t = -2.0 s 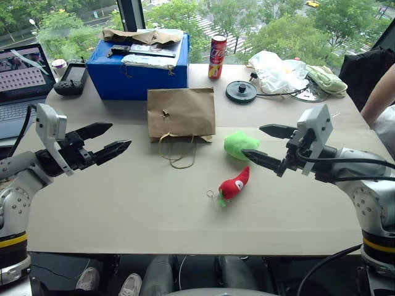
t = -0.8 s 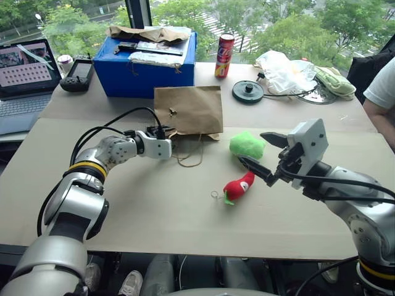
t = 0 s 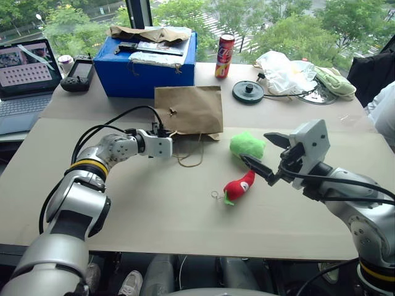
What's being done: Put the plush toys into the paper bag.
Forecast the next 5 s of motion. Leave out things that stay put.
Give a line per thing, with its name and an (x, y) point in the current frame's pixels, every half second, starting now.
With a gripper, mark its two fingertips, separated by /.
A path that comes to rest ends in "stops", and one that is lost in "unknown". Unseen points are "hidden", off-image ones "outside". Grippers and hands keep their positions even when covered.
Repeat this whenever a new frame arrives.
brown paper bag: (188, 113) (188, 109) (187, 111) (187, 111) (188, 110) (189, 110) (187, 117) (188, 126) (190, 128) (191, 123) (189, 126)
left gripper: (171, 131)/(173, 150) (169, 118)/(173, 150) (172, 128)/(173, 154) (167, 125)/(166, 151) (175, 126)/(173, 148) (180, 127)/(179, 143) (179, 133)/(179, 135) (177, 124)/(177, 127) (180, 125)/(181, 128) (181, 100)/(181, 103) (180, 99)/(181, 103)
right gripper: (263, 135)/(240, 156) (264, 134)/(241, 155) (264, 136)/(241, 155) (266, 133)/(242, 152) (268, 133)/(243, 151) (270, 133)/(244, 150) (261, 135)/(237, 153) (235, 148)/(216, 166) (208, 145)/(202, 156) (198, 158)/(194, 162) (202, 155)/(199, 159)

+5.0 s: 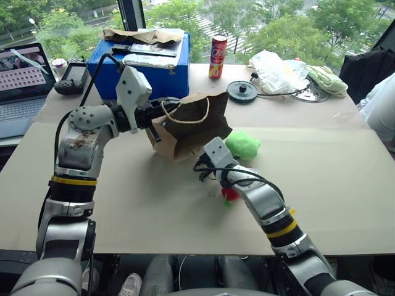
brown paper bag: (189, 126) (191, 127) (193, 129) (197, 135) (197, 134) (197, 133) (196, 133) (197, 131) stops
green plush toy: (246, 146) (244, 146) (243, 146) (246, 146) (253, 143) (258, 122) (213, 142) (212, 128) (214, 147) (212, 145) (210, 143)
left gripper: (180, 99)/(181, 103) (181, 111)/(182, 114) (185, 119)/(186, 122) (192, 117)/(193, 120) (192, 117)/(193, 120) (193, 117)/(194, 120) (193, 118)/(194, 120) (195, 120)/(196, 123) stops
right gripper: (202, 155)/(199, 159) (226, 143)/(219, 149) (248, 129)/(238, 138) (243, 138)/(233, 152) (251, 139)/(247, 152) (264, 125)/(259, 129) (223, 143)/(218, 149) (212, 120)/(208, 127) (248, 121)/(231, 132) (234, 133)/(223, 141) (219, 144)/(214, 150)

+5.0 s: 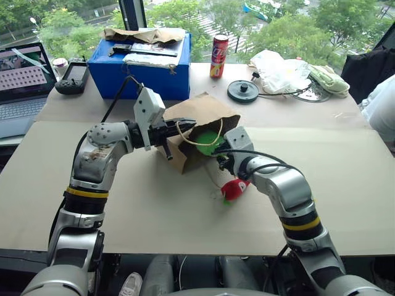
green plush toy: (210, 143) (205, 134) (206, 132) (206, 132) (206, 132) (206, 132) hidden hidden (206, 132) stops
red chili plush toy: (236, 186) (236, 186) (236, 186) (236, 186) (236, 187) (235, 167) hidden (195, 150) (198, 147) stops
right gripper: (219, 144)/(214, 150) (231, 146)/(226, 152) (254, 160)/(249, 165) (251, 170)/(246, 196) (240, 181)/(239, 192) (241, 166)/(241, 173) (205, 145)/(203, 154) (196, 138)/(188, 152) (214, 141)/(204, 159) (215, 151)/(207, 161) (211, 155)/(207, 160)

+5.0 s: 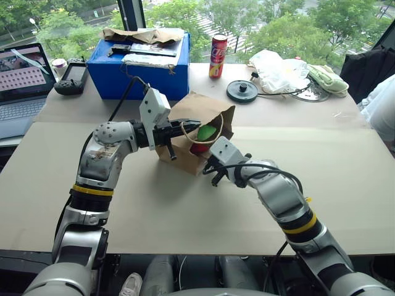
brown paper bag: (195, 133) (196, 121) (217, 120) (213, 129) (213, 129) (213, 129) (214, 129) (214, 128) (214, 127) stops
green plush toy: (206, 132) hidden (217, 115) hidden (218, 126) (218, 126) (218, 126) hidden hidden hidden hidden
red chili plush toy: (200, 147) (209, 122) (230, 117) hidden hidden (220, 132) (220, 132) hidden hidden hidden hidden
left gripper: (200, 121)/(201, 123) (206, 107)/(207, 110) (203, 97)/(204, 101) (194, 104)/(195, 107) (183, 104)/(196, 118) (178, 117)/(191, 131) (180, 126)/(191, 143) (186, 131)/(198, 150) (190, 134)/(203, 149) (193, 132)/(200, 140) (197, 131)/(199, 133)
right gripper: (211, 155)/(207, 160) (222, 123)/(218, 126) (236, 112)/(233, 117) (215, 120)/(211, 125) (230, 105)/(209, 126) (213, 134)/(206, 142) (208, 143)/(206, 146) (205, 126)/(202, 129) (203, 121)/(201, 125) (205, 121)/(203, 125) (214, 125)/(211, 129)

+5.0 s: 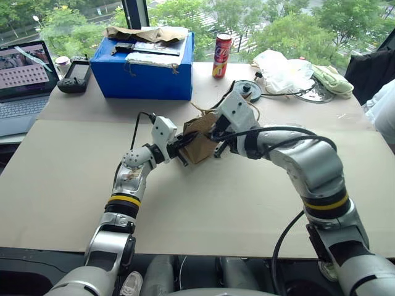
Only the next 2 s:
brown paper bag: (214, 124) (202, 135) (197, 162) (201, 178) (200, 177)
left gripper: (197, 131)/(199, 133) (177, 137)/(179, 139) (169, 158)/(170, 160) (172, 171)/(172, 181) (160, 155)/(159, 187)
right gripper: (214, 125)/(211, 129) (247, 149)/(246, 152) (261, 162)/(260, 165) stops

